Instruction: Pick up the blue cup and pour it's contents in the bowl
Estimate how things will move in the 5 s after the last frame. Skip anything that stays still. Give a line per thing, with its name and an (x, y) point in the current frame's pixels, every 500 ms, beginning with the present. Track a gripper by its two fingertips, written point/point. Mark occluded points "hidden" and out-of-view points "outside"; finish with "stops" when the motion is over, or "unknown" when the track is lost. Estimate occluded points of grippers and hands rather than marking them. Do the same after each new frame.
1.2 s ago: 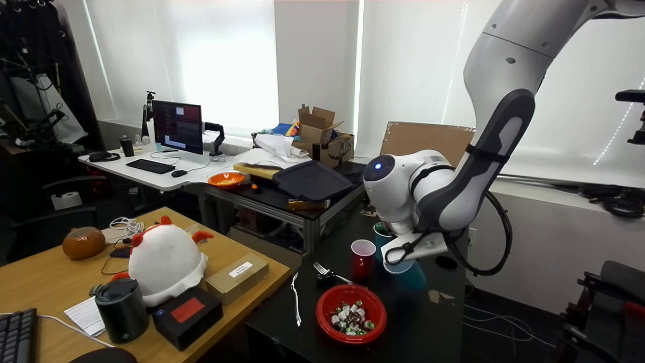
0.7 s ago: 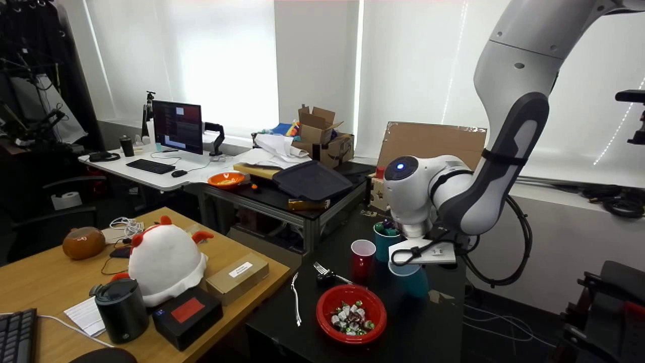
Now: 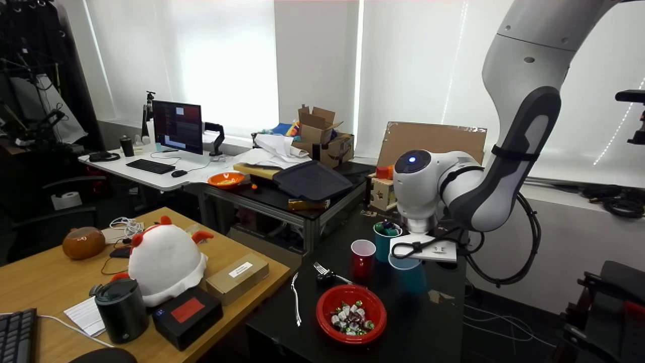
blue plastic cup: (408, 272) (401, 269) (390, 273) (388, 273) (387, 275) (387, 280) (395, 285) (402, 288) stops
gripper: (423, 261)/(421, 261) (416, 260)/(414, 260) (404, 264)/(403, 263) (402, 263)/(401, 263) (402, 266)/(400, 265) (401, 271)/(400, 271) (410, 278)/(409, 278) (419, 282)/(417, 281) stops

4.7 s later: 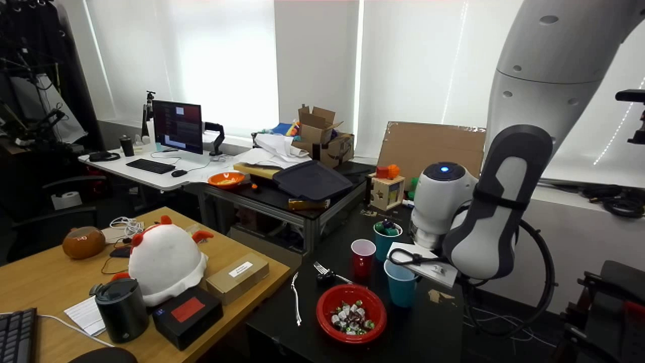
gripper: (418, 278)/(417, 278) (418, 282)/(415, 281) (425, 282)/(404, 272) (431, 276)/(399, 264) (437, 272)/(402, 263) (458, 246)/(421, 246) (466, 202)/(432, 213) (452, 159)/(423, 177) (421, 131)/(399, 156) (389, 135)/(373, 159) (373, 158)/(357, 176)

